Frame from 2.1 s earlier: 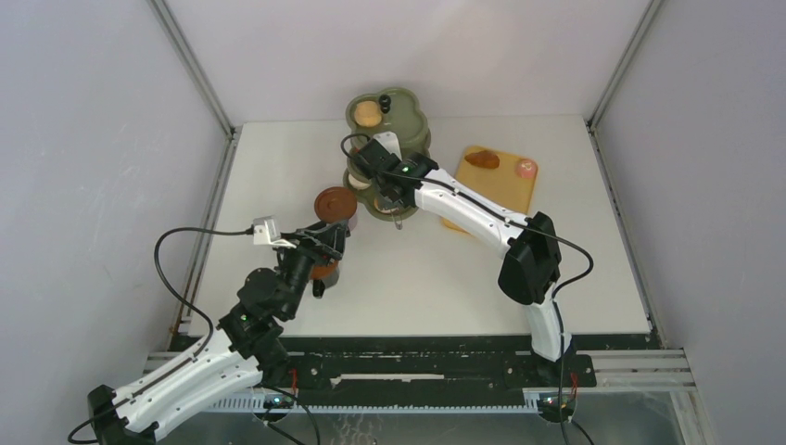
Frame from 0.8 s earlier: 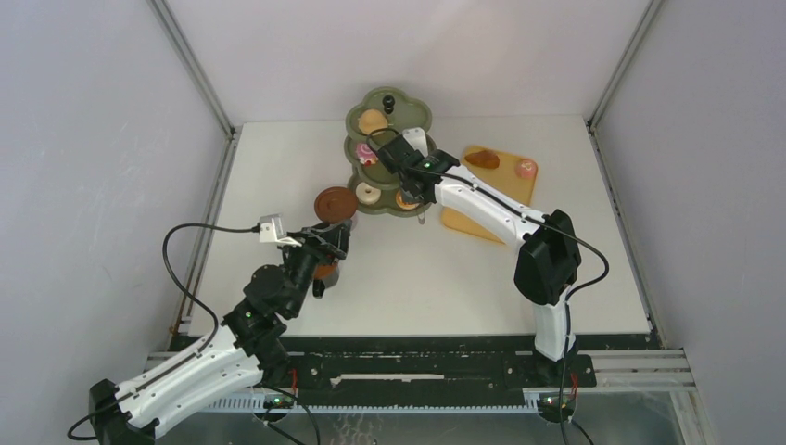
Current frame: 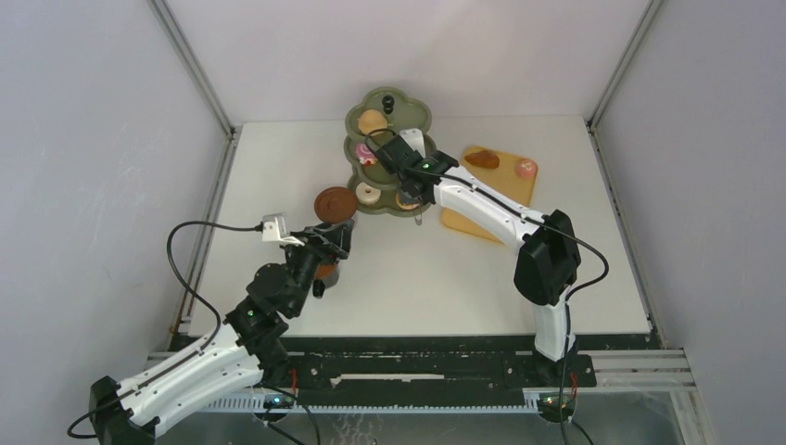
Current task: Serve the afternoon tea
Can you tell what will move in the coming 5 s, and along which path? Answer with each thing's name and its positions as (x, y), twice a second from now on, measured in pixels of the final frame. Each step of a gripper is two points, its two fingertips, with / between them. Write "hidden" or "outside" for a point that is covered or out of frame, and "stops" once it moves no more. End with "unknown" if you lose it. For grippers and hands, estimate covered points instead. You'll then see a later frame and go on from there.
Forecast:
metal tongs: (413, 189) (409, 191) (406, 193) (401, 192) (396, 190) (390, 188) (390, 190) (395, 197) stops
right gripper: (407, 197)/(421, 194) (403, 199)/(418, 196) (399, 200)/(414, 198) (395, 199)/(409, 196) (390, 198)/(404, 195) (384, 196)/(399, 193) (384, 198)/(399, 195) (389, 204)/(404, 202) stops

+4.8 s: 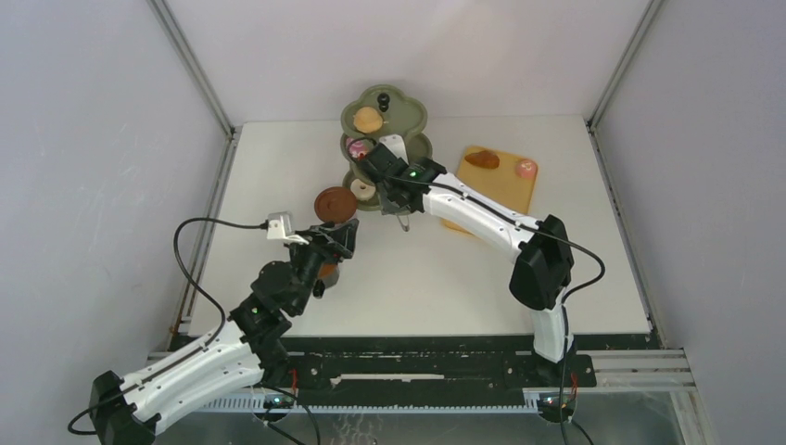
metal tongs: (394, 195) (400, 198) (439, 206) (500, 201) (512, 206) (511, 204) (511, 205) (510, 204) (509, 202) (511, 200) (502, 205)
left gripper: (357, 220)/(352, 252) (361, 220)/(356, 252) (348, 222)/(345, 252) (340, 221)/(338, 252) (343, 221)/(341, 251) (348, 225)/(347, 253) (346, 225)/(345, 254) (346, 225)/(345, 254) (345, 224)/(343, 254) stops
right gripper: (386, 207)/(405, 203) (393, 209)/(413, 205) (431, 217)/(449, 215) (489, 215)/(507, 219) (501, 206)/(520, 209) (501, 199)/(521, 203) (500, 207)/(521, 211) (499, 209)/(519, 213) (499, 207)/(519, 212) (501, 205)/(520, 210) (492, 211)/(511, 214)

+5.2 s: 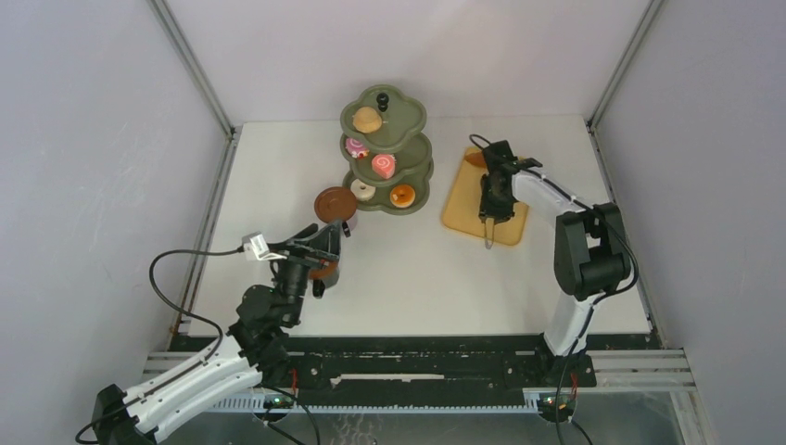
metal tongs: (493, 211) (485, 210) (488, 208) (491, 210) (501, 202) (511, 194) (518, 187) (519, 184) (515, 188) (498, 192) (462, 189)
right gripper: (483, 218)/(501, 219) (476, 218)/(495, 217) (479, 217)/(498, 215) (482, 219)/(500, 218) (492, 211)/(510, 211) (501, 203)/(520, 205) (508, 196)/(527, 199) (509, 193)/(527, 196) (506, 197)/(522, 199) (490, 199)/(506, 200) (455, 192)/(471, 191)

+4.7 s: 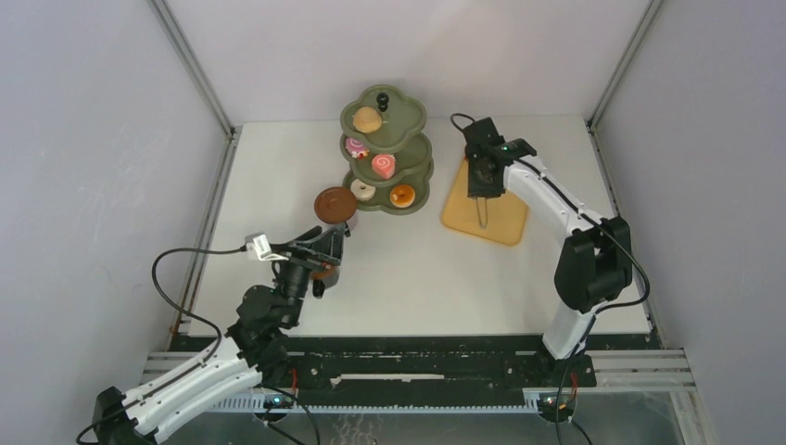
metal tongs: (481, 191) (445, 187) (428, 182) (427, 181) (427, 179) (428, 179) (432, 182) (436, 186) (448, 188) (474, 187) (485, 179)
left gripper: (341, 229)/(339, 261) (340, 229)/(339, 261) (340, 229)/(339, 261) (342, 228)/(341, 261) (345, 228)/(342, 261) (346, 227)/(344, 261) (347, 227)/(344, 261) (347, 227)/(345, 261) (350, 227)/(347, 261) (358, 227)/(352, 261) (366, 227)/(360, 260)
right gripper: (474, 194)/(490, 194) (439, 191)/(455, 188) (421, 186)/(437, 182) (421, 185)/(437, 181) (421, 184)/(437, 180) (422, 184)/(438, 180) (425, 188)/(443, 185) (429, 193)/(448, 189) (440, 195)/(460, 192) (466, 194)/(485, 193) (475, 185)/(493, 185)

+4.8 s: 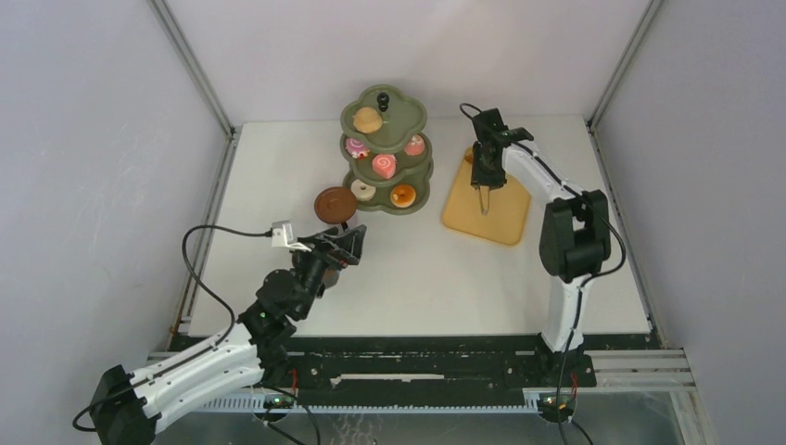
yellow tray: (489, 194) (489, 194) (489, 195) (489, 198) (488, 201) (485, 212) (485, 213) (485, 213) (485, 213) (494, 216) (502, 219)
brown croissant: (483, 159) (483, 159) (483, 163) (483, 174) (481, 186) (476, 198) (475, 199) (475, 199) hidden (499, 202) (499, 202)
metal tongs: (485, 179) (484, 177) (485, 179) (486, 193) (486, 206) (482, 219) (481, 227) (476, 248) (475, 250) (471, 249) (470, 247)
right gripper: (475, 186)/(494, 186) (475, 183)/(492, 184) (476, 185)/(492, 187) (478, 198)/(494, 200) (477, 209)/(493, 212) (474, 223)/(490, 224) (472, 230)/(490, 231) (468, 251)/(486, 251) (466, 252)/(484, 252) (462, 253)/(479, 255) (459, 253)/(478, 257)

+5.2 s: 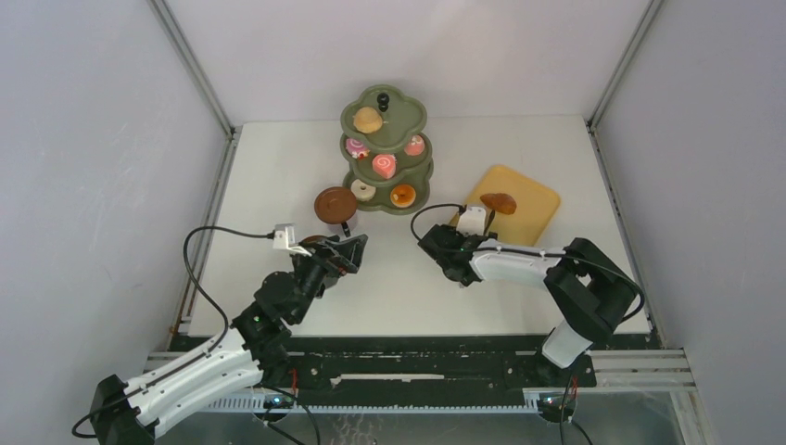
metal tongs: (470, 247) (469, 245) (469, 244) (470, 243) (470, 241) (469, 240) (490, 231) (504, 224) (514, 211) (515, 203) (506, 203)
right gripper: (459, 253)/(479, 258) (457, 248)/(478, 253) (457, 245)/(478, 250) (458, 245)/(479, 250) (458, 245)/(478, 251) (458, 247)/(477, 253) (478, 238)/(495, 247) (492, 230)/(508, 239) (500, 219)/(516, 228) (502, 211)/(518, 219) (494, 214)/(510, 220)

